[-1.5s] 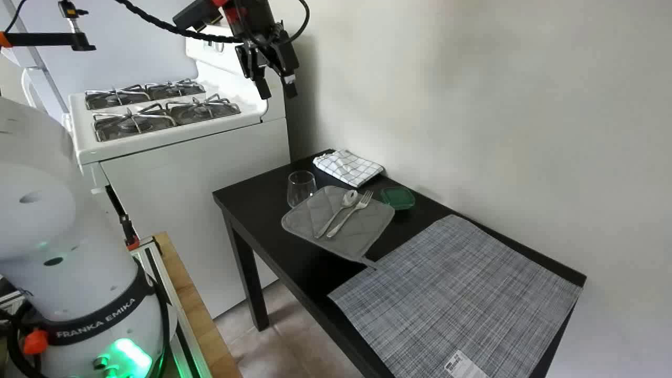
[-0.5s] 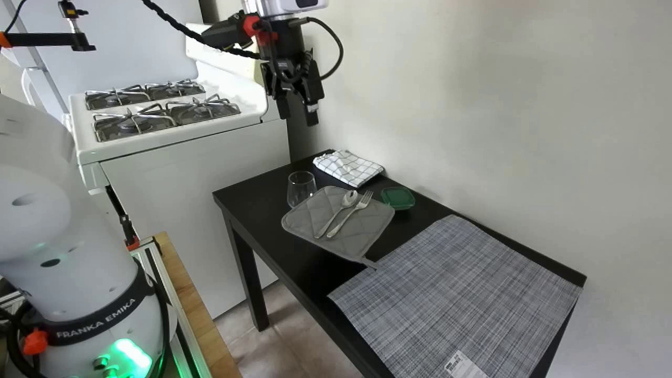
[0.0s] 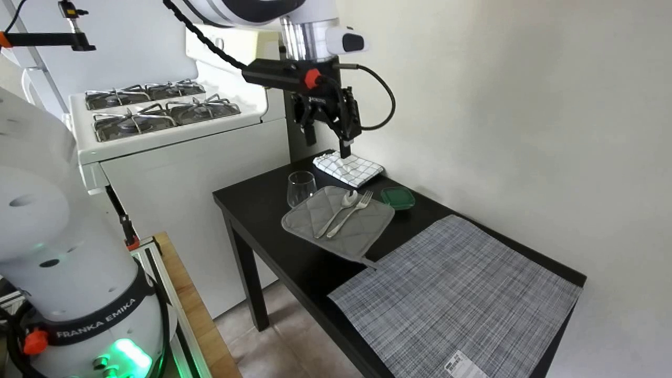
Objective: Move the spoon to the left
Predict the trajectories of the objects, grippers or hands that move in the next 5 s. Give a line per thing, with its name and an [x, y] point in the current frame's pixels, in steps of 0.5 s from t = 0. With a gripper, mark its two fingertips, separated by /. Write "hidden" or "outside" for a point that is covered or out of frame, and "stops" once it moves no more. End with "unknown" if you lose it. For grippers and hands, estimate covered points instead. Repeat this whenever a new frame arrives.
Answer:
gripper: [346, 157]/[314, 147] [355, 177]/[320, 167] [359, 192]/[324, 181] [368, 200]/[334, 190] [371, 210]/[337, 199] [367, 215]/[341, 206] [372, 215]/[341, 205] [371, 217]/[349, 209] [371, 218]/[350, 211] [365, 217]/[353, 213] [360, 215]/[358, 214]

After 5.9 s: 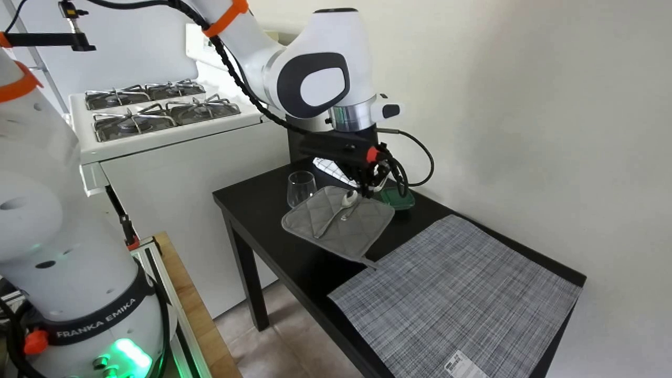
silver fork: [365, 197] [354, 183] [338, 175] [320, 181] [319, 187] [324, 191] [327, 196] [329, 202] stops
gripper: [369, 196]/[367, 195] [364, 180]/[361, 180] [341, 173]/[338, 172] [324, 181]/[322, 181] [323, 187]/[320, 186] [329, 188]/[326, 188] [332, 196]/[329, 195] [333, 200]/[331, 199] [333, 201]/[331, 200] [336, 202]/[330, 201] [346, 202]/[321, 196]

